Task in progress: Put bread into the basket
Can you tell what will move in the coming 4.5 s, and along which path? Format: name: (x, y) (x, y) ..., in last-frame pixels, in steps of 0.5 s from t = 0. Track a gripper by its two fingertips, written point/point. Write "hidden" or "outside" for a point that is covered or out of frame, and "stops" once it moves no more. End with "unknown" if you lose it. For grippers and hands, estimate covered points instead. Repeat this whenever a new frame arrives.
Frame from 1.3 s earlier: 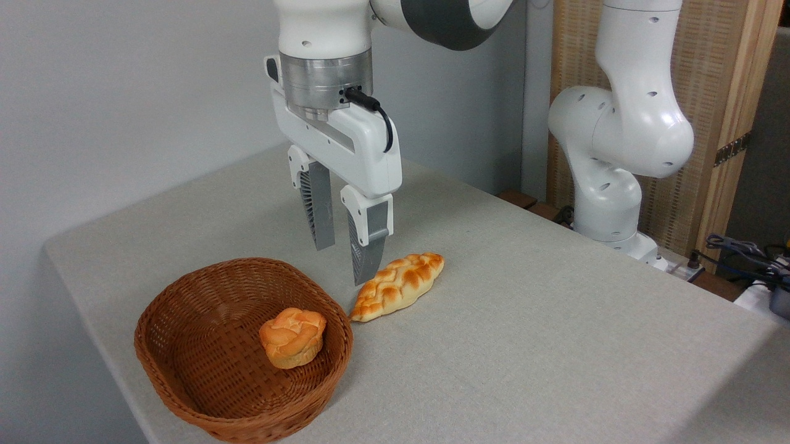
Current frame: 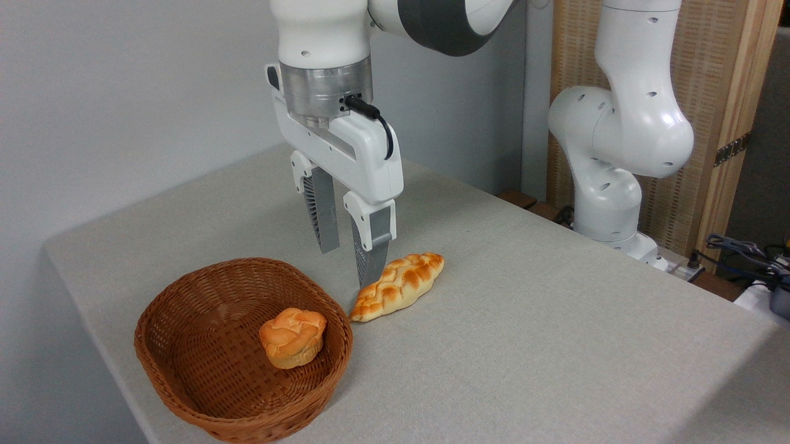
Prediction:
long braided bread: (397, 286) (397, 286) (397, 286) (397, 286) (397, 286) (399, 281) (386, 270) (320, 278) (258, 298) (231, 321)
robot gripper: (369, 286)/(330, 250) (393, 289)/(358, 256) (406, 294)/(375, 262) (410, 298)/(384, 268) (409, 297)/(385, 269) (407, 287)/(389, 268) (396, 273)/(377, 255) (335, 282)/(317, 262) (280, 306)/(259, 281) (271, 313)/(247, 282)

